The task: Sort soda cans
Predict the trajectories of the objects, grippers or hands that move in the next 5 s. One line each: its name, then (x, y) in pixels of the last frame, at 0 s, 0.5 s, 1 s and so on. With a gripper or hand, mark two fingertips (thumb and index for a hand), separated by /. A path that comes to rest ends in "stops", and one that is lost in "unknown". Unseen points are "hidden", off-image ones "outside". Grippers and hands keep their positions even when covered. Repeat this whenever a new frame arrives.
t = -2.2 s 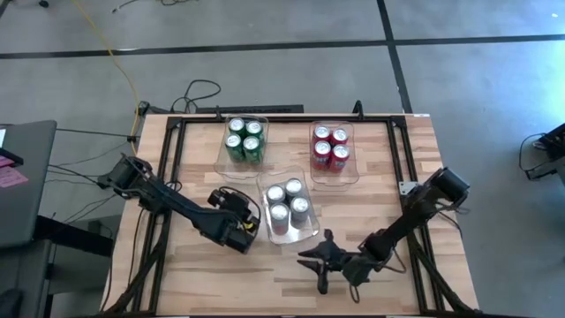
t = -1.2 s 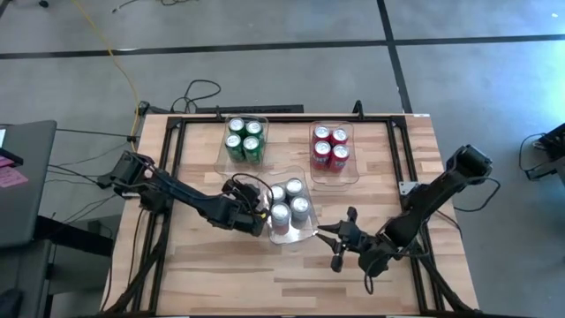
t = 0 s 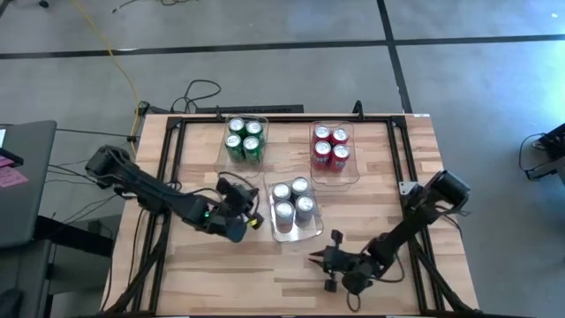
clear bin of silver cans: (293, 203) (290, 201) (286, 183) (286, 169) (285, 161) stops
robot's left gripper: (260, 189)/(260, 189) (250, 195)/(250, 195) (249, 194)/(249, 194) (242, 189)/(242, 189) (231, 181)/(231, 181) (219, 172)/(219, 172) (204, 159)/(204, 159) (200, 165)/(200, 165) (204, 162)/(204, 162) (215, 163)/(215, 163) (222, 171)/(222, 171)
robot's right gripper: (309, 261)/(310, 255) (296, 240)/(297, 237) (285, 221)/(287, 217) (276, 201)/(278, 197) (274, 189)/(275, 186) (277, 188)/(279, 185) (308, 180)/(309, 177) (357, 167)/(359, 165) (370, 161)/(371, 160) (367, 171)/(367, 170) (360, 174)/(360, 174)

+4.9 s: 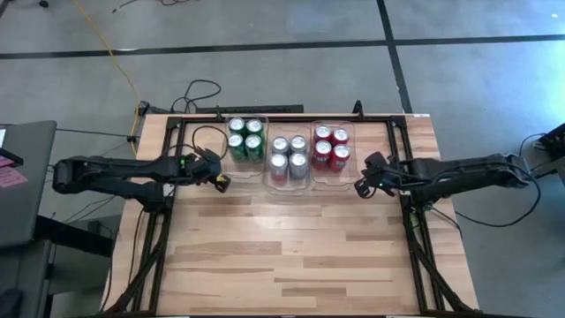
robot's left gripper: (221, 170)/(221, 170) (226, 179)/(226, 179) (229, 186)/(229, 186) (230, 179)/(230, 179) (225, 179)/(225, 179) (225, 184)/(225, 184) (252, 205)/(252, 205) (276, 206)/(276, 206) (275, 191)/(275, 191) (273, 189)/(273, 189) (260, 182)/(260, 182)
robot's right gripper: (362, 172)/(362, 172) (358, 179)/(358, 179) (362, 173)/(362, 173) (367, 139)/(367, 139) (354, 132)/(354, 132) (346, 131)/(346, 131) (356, 123)/(356, 123) (356, 129)/(357, 129) (356, 132)/(356, 132) (353, 154)/(353, 154) (348, 194)/(348, 194)

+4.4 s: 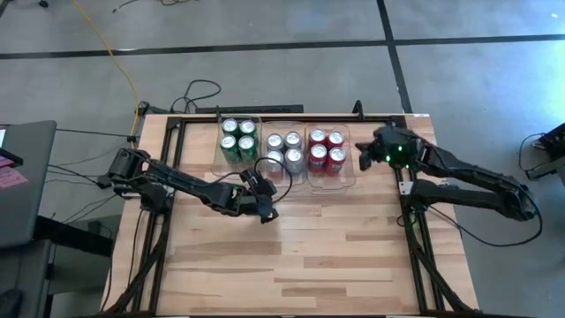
robot's left gripper: (274, 188)/(274, 188) (263, 182)/(263, 182) (252, 183)/(252, 183) (251, 184)/(251, 184) (244, 176)/(244, 176) (237, 173)/(237, 173) (231, 182)/(231, 182) (229, 183)/(229, 183) (234, 185)/(234, 185) (238, 188)/(238, 188) (226, 187)/(226, 187)
robot's right gripper: (355, 144)/(355, 143) (348, 191)/(348, 191) (346, 193)/(346, 193) (344, 184)/(344, 184) (339, 190)/(339, 189) (350, 172)/(350, 172) (356, 186)/(356, 186) (362, 187)/(362, 187) stops

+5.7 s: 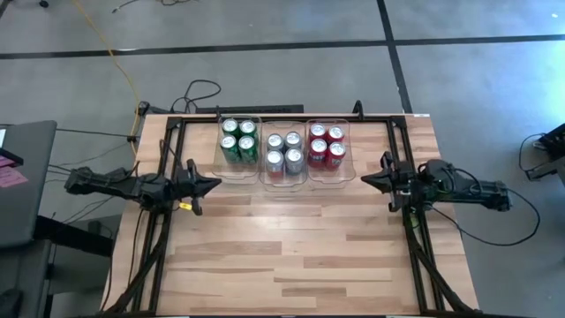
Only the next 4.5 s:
human hand: outside outside outside outside outside outside outside (2, 316)/(12, 308) (0, 313)/(4, 299) (0, 313)/(2, 298)
robot's right gripper: (362, 179)/(362, 179) (359, 182)/(359, 182) (356, 183)/(356, 183) (355, 185)/(355, 184) stops

